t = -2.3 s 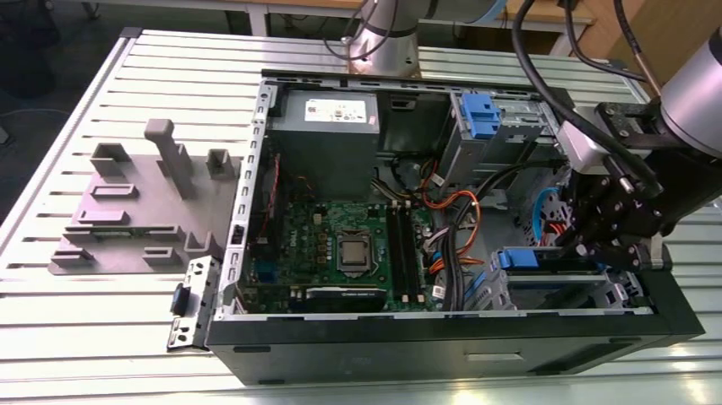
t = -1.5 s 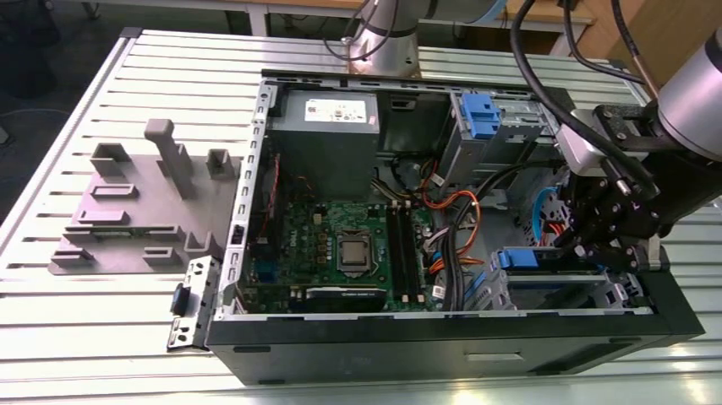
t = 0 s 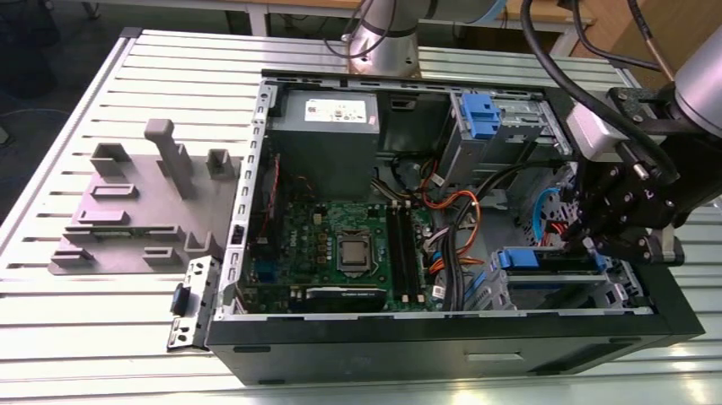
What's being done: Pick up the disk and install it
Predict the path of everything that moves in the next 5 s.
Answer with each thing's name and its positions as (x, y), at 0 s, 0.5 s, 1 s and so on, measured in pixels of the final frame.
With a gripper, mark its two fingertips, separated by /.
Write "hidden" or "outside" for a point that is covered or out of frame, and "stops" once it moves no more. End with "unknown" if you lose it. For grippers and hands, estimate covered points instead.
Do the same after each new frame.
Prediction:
gripper: (570, 238)/(575, 251) (573, 244)/(573, 245) (573, 244)/(573, 245) (573, 244)/(573, 245) (573, 244)/(573, 244) (565, 244)/(565, 244) (562, 244)/(562, 245) (564, 241)/(564, 241) (569, 230)/(569, 230) (575, 217)/(575, 218) (578, 206)/(578, 207)

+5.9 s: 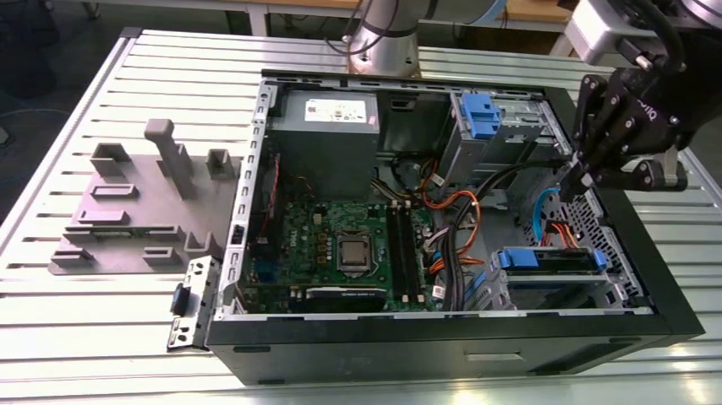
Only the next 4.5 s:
gripper: (570, 188)/(571, 189) (567, 184)/(568, 184) (563, 181)/(565, 185) (559, 178)/(564, 189) (558, 183)/(563, 193) (559, 190)/(564, 200) (558, 196)/(564, 207) (558, 203)/(560, 208) stops

